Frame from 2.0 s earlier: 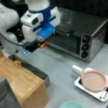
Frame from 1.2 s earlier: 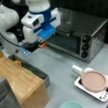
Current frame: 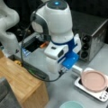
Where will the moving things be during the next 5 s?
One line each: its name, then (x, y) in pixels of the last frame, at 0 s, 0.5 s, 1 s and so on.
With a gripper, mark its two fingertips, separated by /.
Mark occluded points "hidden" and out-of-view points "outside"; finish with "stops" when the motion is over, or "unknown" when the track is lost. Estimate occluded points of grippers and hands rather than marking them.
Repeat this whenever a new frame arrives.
gripper: (62, 72)/(72, 62) (69, 85)/(79, 74) (76, 105)/(86, 92) outside/(88, 106) outside outside outside/(80, 104) outside/(77, 104) outside/(77, 106) outside outside

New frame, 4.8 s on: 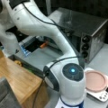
teal bowl: hidden hidden (72, 106) (72, 106) (72, 106) hidden hidden hidden (75, 106) stops
gripper: outside outside outside outside outside outside outside outside outside/(89, 102) (89, 96)/(92, 91) (92, 85)/(95, 80)

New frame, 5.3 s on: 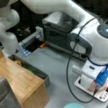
gripper: (91, 81)/(95, 76) (92, 78)/(95, 74) (93, 79)/(96, 74) (93, 80)/(96, 75) (92, 80)/(96, 75) (90, 83)/(97, 73) (90, 83)/(98, 73) (91, 81)/(99, 70) (91, 76)/(99, 66) (87, 73)/(94, 63) (76, 70)/(84, 59)

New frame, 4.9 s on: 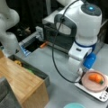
gripper: (78, 70)/(85, 60) (74, 69)/(82, 59) (74, 68)/(81, 58) (72, 68)/(79, 58) (69, 68)/(77, 58) (67, 67)/(75, 57) (61, 62)/(69, 53) (53, 62)/(63, 52) (43, 61)/(53, 51) (35, 63)/(46, 53) (33, 70)/(44, 61)

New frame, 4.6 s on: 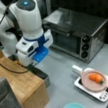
gray drawer: (27, 74) (27, 74) (27, 74) (28, 73) (30, 71) (33, 69) (35, 68) (35, 68) stops
yellow toy bell pepper: (17, 64) hidden hidden hidden hidden hidden (25, 59) (26, 59) stops
green toy cucumber: (28, 72) hidden hidden hidden hidden hidden (36, 65) stops
gripper: (35, 64)/(45, 55) (33, 71)/(44, 62) (32, 72)/(43, 63) (35, 71)/(45, 61) (42, 67)/(51, 58) (44, 65)/(53, 57) (47, 63)/(55, 55) (47, 62)/(56, 54) (47, 62)/(56, 54) (49, 61)/(59, 52) (58, 60)/(67, 52)

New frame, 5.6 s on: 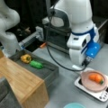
gripper: (81, 63)/(88, 53) (92, 67)/(99, 56) (98, 72)/(106, 61) (101, 78)/outside (99, 80)/(106, 69) (96, 81)/(104, 70) (96, 81)/(104, 70) (95, 81)/(103, 71) (92, 81)/(100, 71) (91, 83)/(99, 73) (90, 83)/(98, 73)

